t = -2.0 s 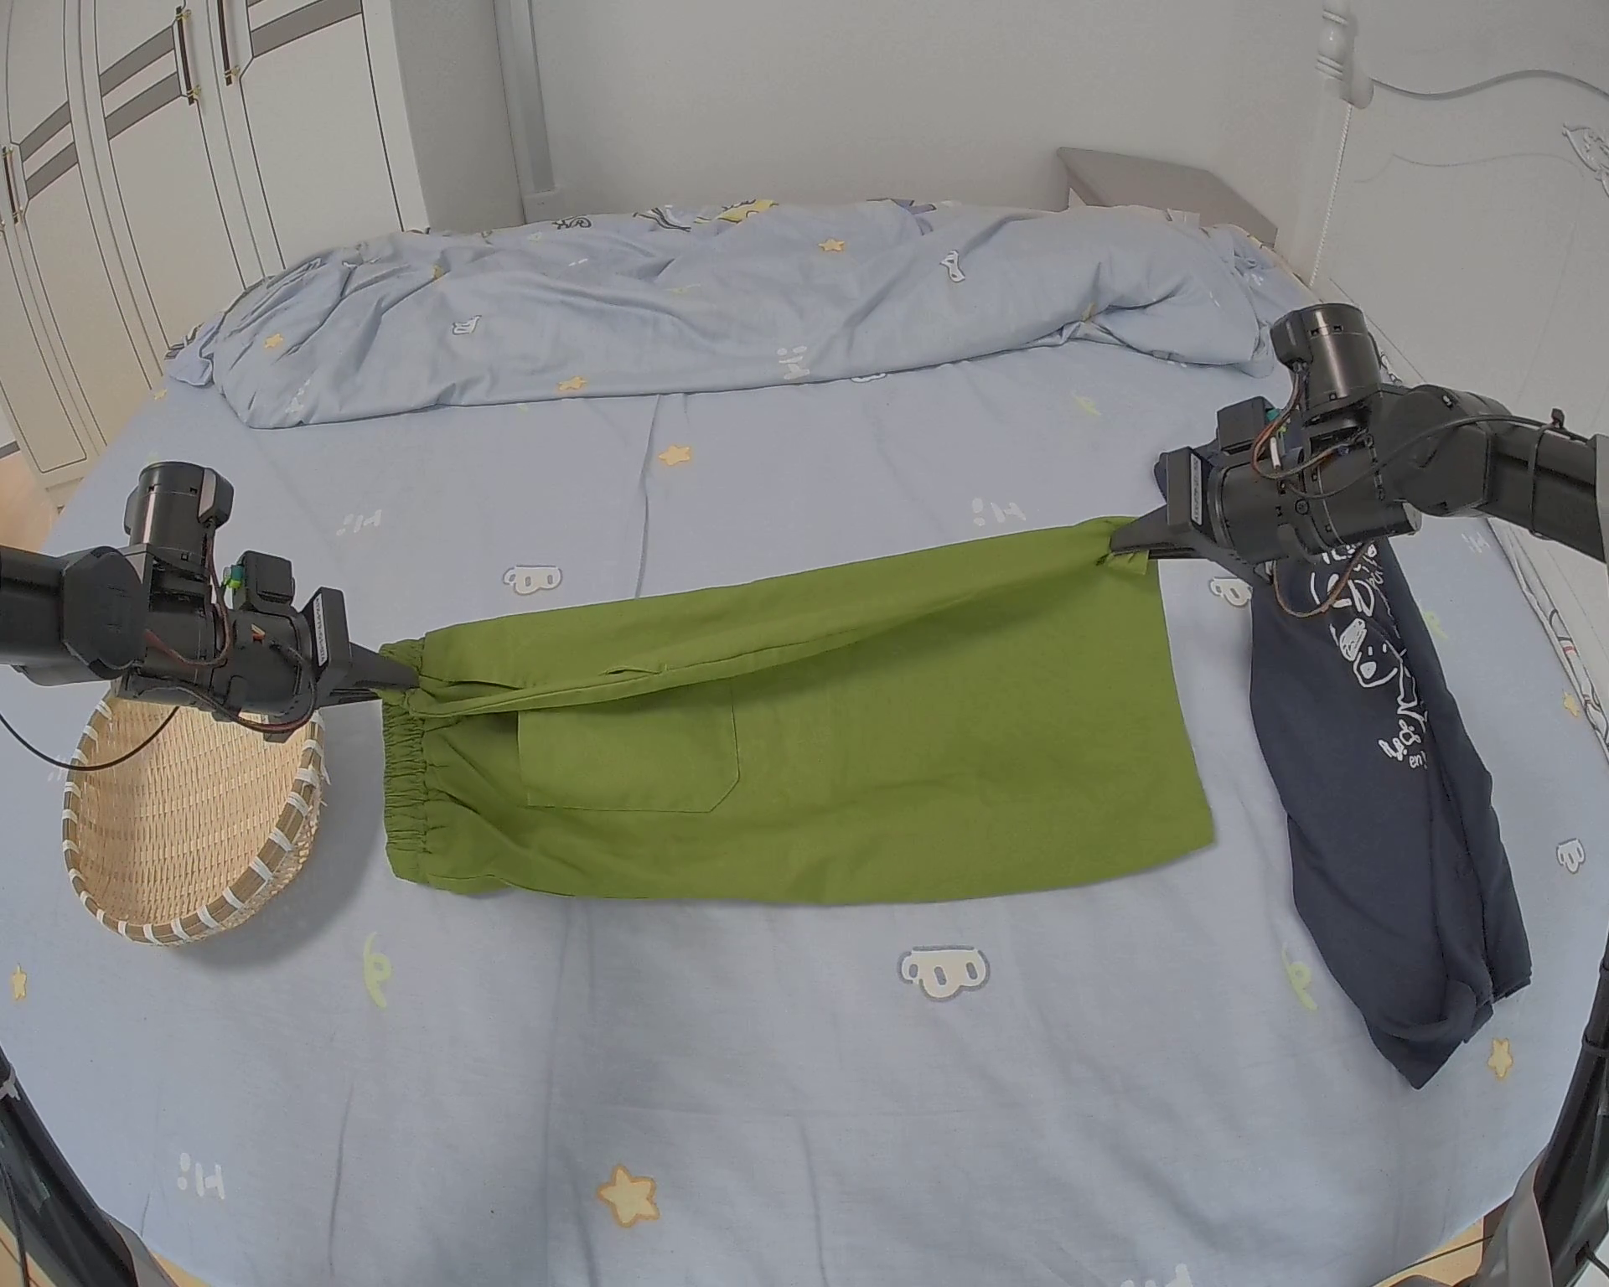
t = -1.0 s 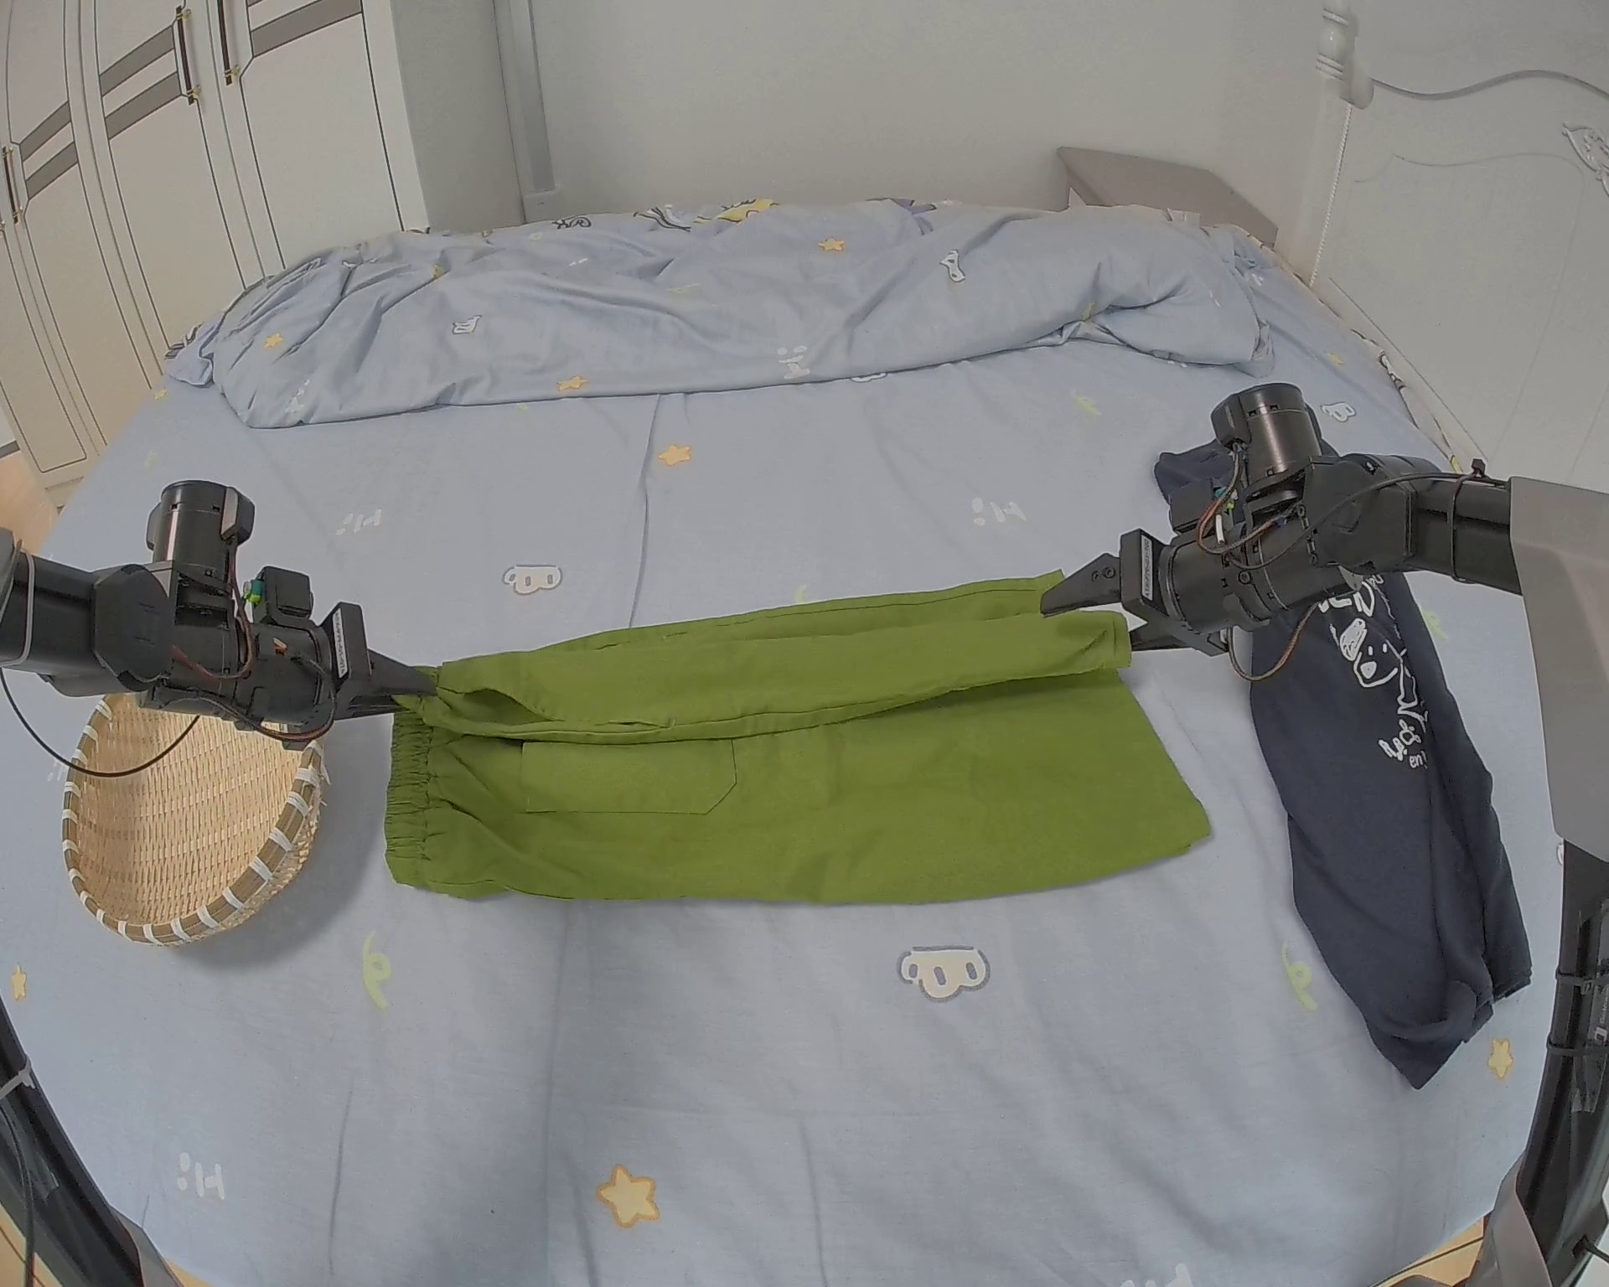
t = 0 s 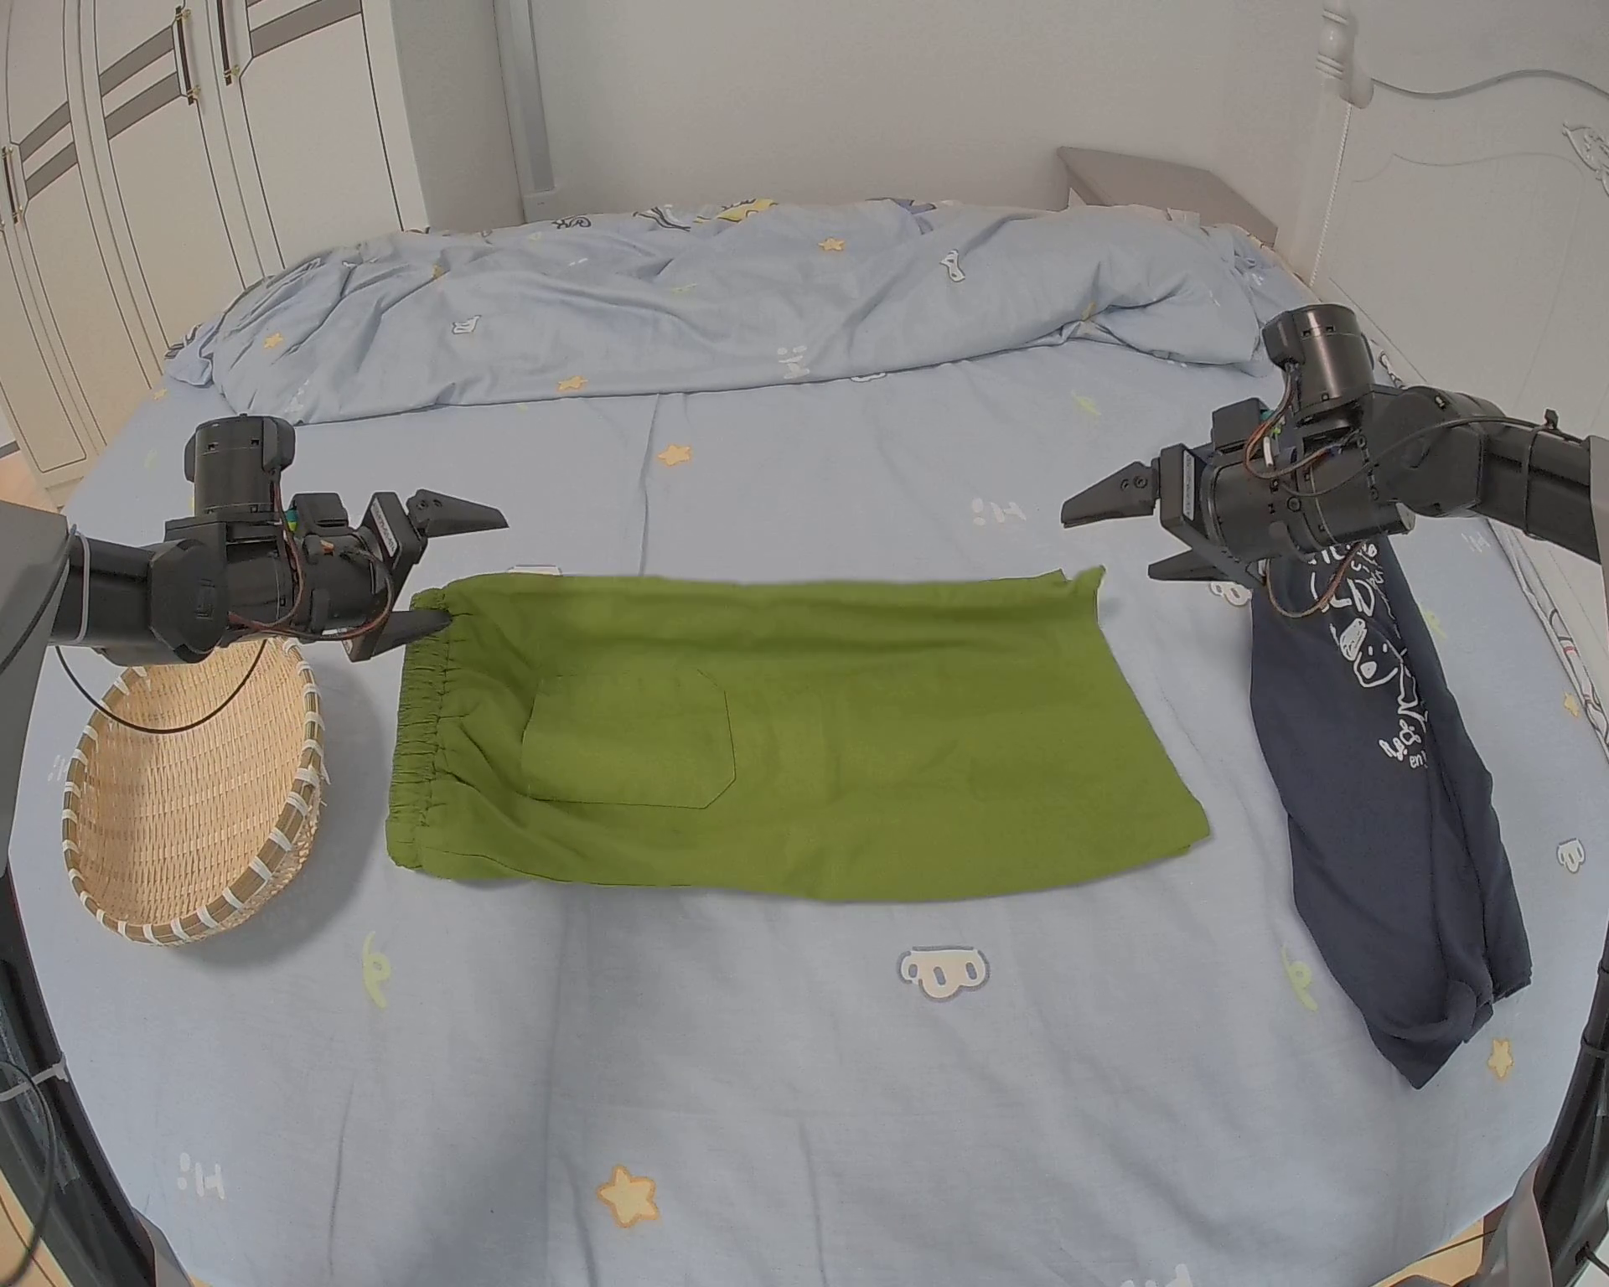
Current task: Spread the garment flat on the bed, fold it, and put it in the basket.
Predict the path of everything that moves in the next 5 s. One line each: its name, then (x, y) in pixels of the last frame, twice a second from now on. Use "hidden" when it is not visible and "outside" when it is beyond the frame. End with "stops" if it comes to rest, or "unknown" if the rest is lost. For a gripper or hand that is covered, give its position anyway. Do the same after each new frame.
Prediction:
green shorts: (782, 734) (782, 732) (782, 732) (782, 732) (782, 732) (782, 732) (779, 731) (775, 729) (772, 729) (770, 729) (775, 807)
robot's left gripper: (444, 573) (444, 612) (404, 704) (409, 721) (435, 752) (457, 751) (453, 752) (447, 732) stops
robot's right gripper: (1133, 539) (1188, 582) (1211, 615) (1213, 609) (1208, 612) (1206, 612) (1205, 623) (1182, 727) (1137, 785) (1134, 794) (1145, 786)

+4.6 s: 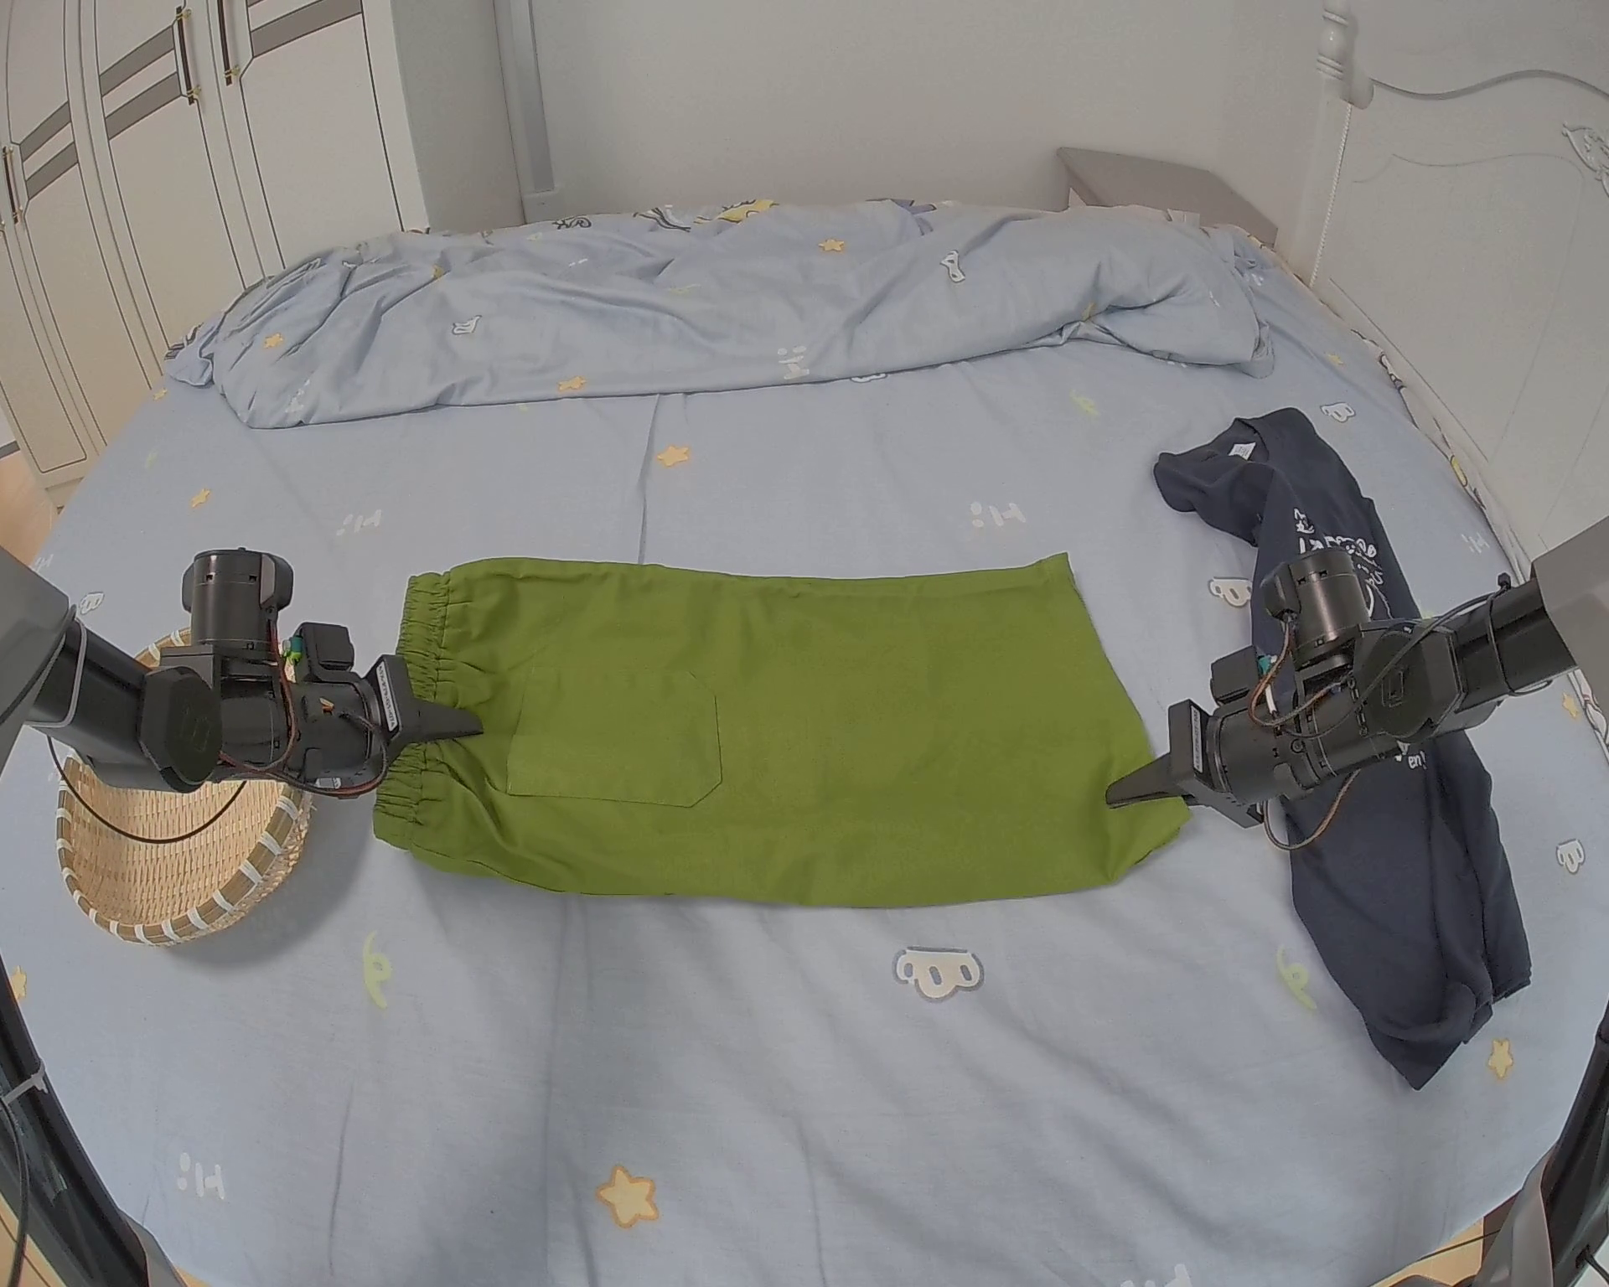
green shorts: (769, 729) (777, 826) (784, 923) (792, 1021) (781, 1035) (757, 1034) (762, 1027) (774, 1020) (787, 1012) (833, 1027) (887, 1047)
robot's left gripper: (444, 729) (439, 739) (412, 874) (390, 1019) (385, 1034) (365, 1022) (279, 924) (323, 874) (575, 891) (866, 992) (964, 936)
robot's right gripper: (1136, 792) (1157, 782) (1213, 916) (1256, 1078) (1263, 1084) (1293, 892) (1346, 797) stops

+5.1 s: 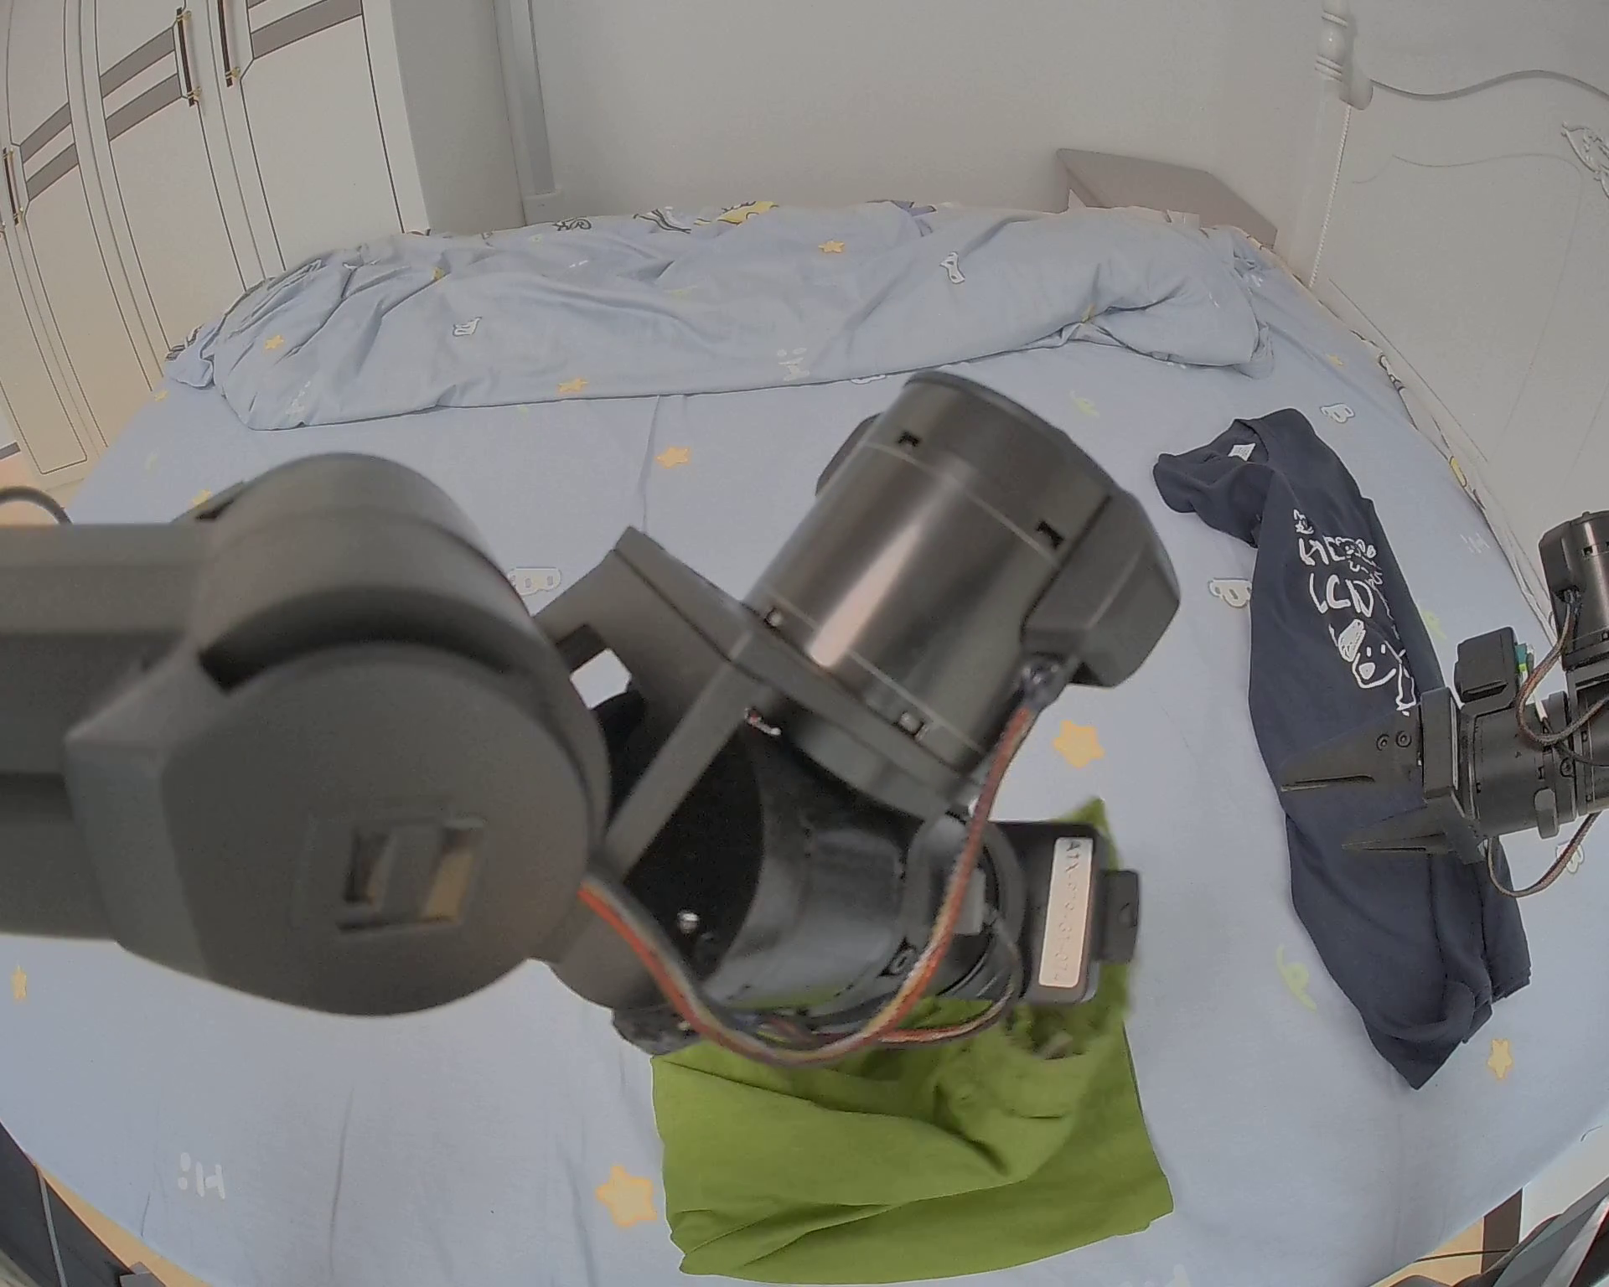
green shorts: (898, 1051) (904, 1052) (910, 1054) (915, 1056) (915, 1056) (915, 1056) (915, 1056) (923, 1053) stops
robot's left gripper: (991, 913) (968, 818) (643, 775) (550, 761) (545, 759) (545, 758) (544, 758) (553, 778) (598, 835) (657, 933) (682, 989)
robot's right gripper: (1353, 805) (1337, 815) (1211, 866) (1068, 874) (1017, 909) (1021, 923) (1048, 899) (1142, 861) (1185, 881) (1188, 917) (1222, 889)

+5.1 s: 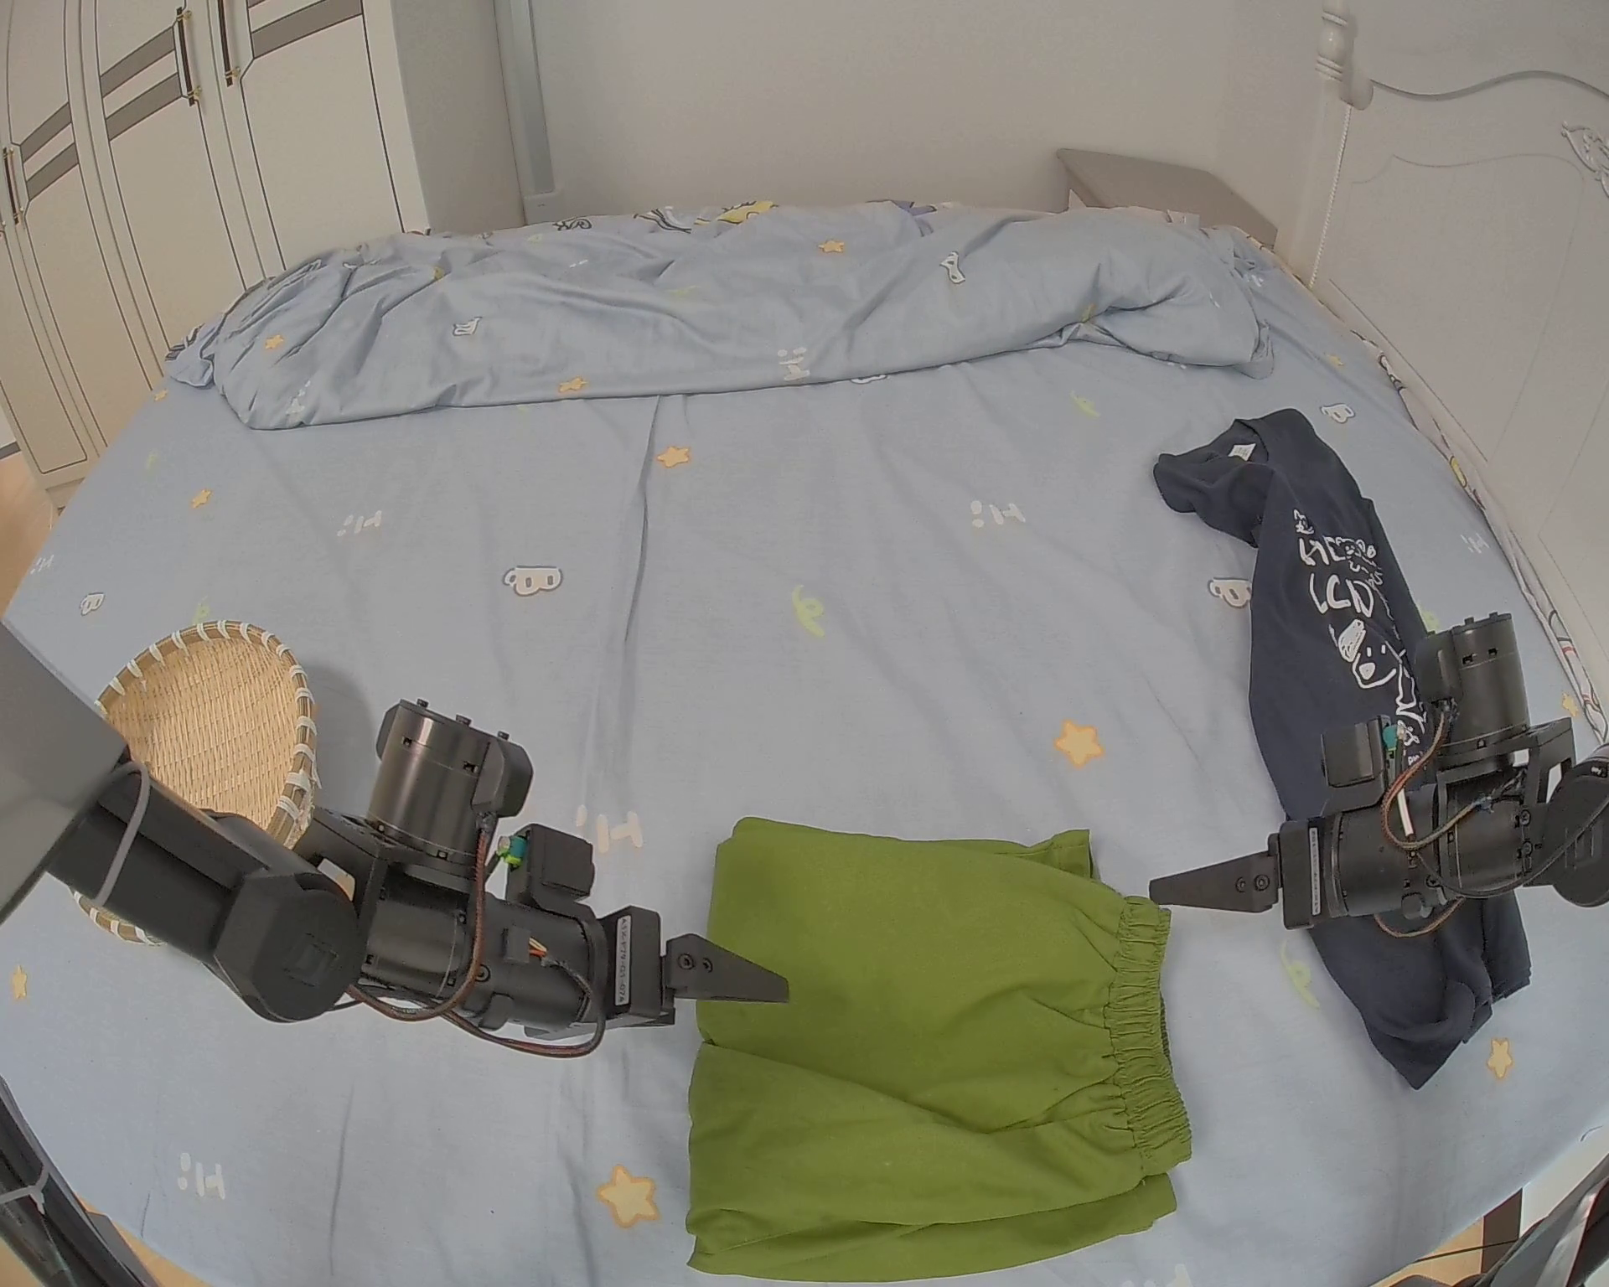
green shorts: (933, 1053) (933, 1053) (933, 1053) (933, 1053) (934, 1052) (937, 1047) (923, 1038) (762, 990) (676, 935) (679, 948) (694, 965)
robot's left gripper: (693, 997) (751, 1037) (720, 1056) (727, 1060) (798, 1057) (813, 1053) (797, 1027) (658, 940) (597, 871) (611, 884) (629, 921)
robot's right gripper: (1228, 879) (1264, 837) (1286, 813) (1287, 812) (1293, 805) (1301, 795) (1302, 770) (1279, 760) (1282, 759) stops

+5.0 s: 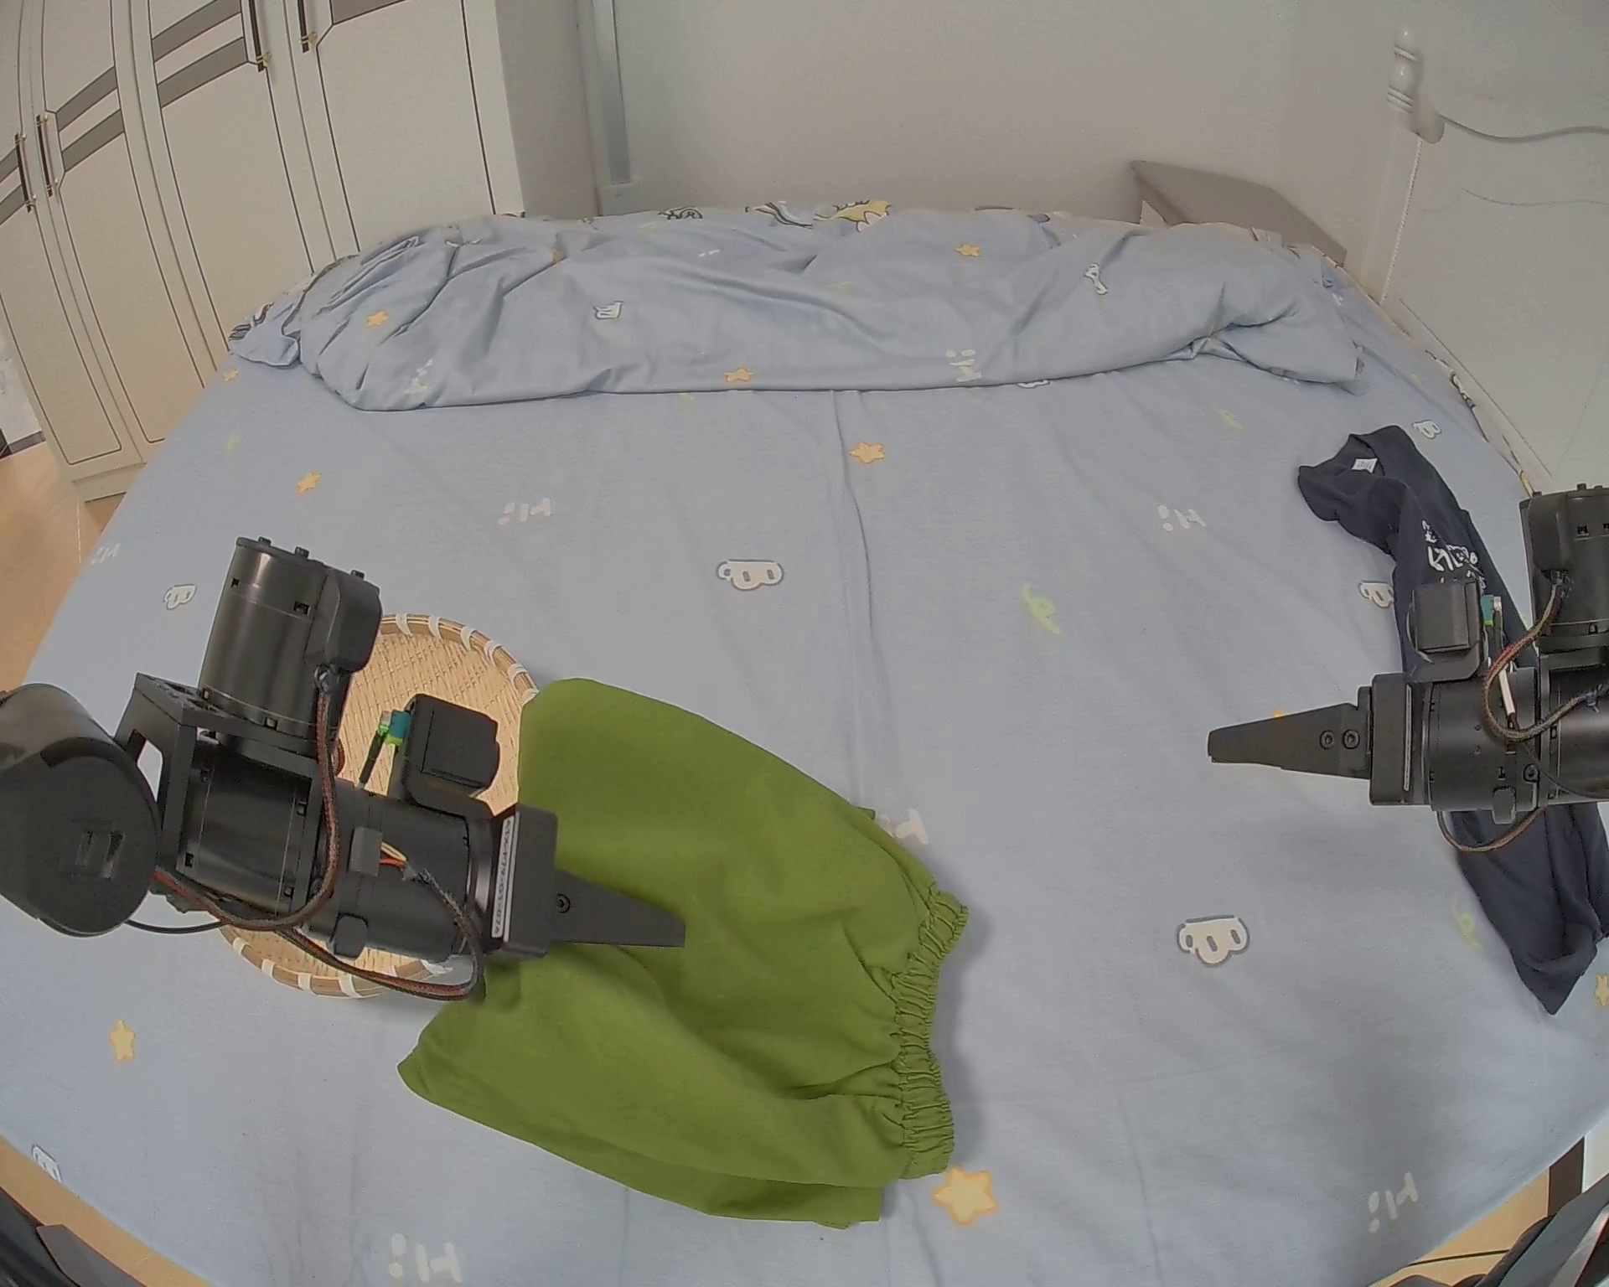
green shorts: (694, 965) (651, 832) (455, 669) (407, 699) (414, 758) (422, 788) stops
robot's left gripper: (629, 921) (594, 777) (362, 559) (289, 562) (295, 713) (339, 813) (342, 820) (252, 798) (167, 975) (224, 1267) (129, 1178)
robot's right gripper: (1291, 751) (1298, 747) (1315, 733) (1319, 729) (1320, 728) (1317, 735) (1317, 734) (1331, 735) (1451, 885) (1533, 1128) (1557, 1080)

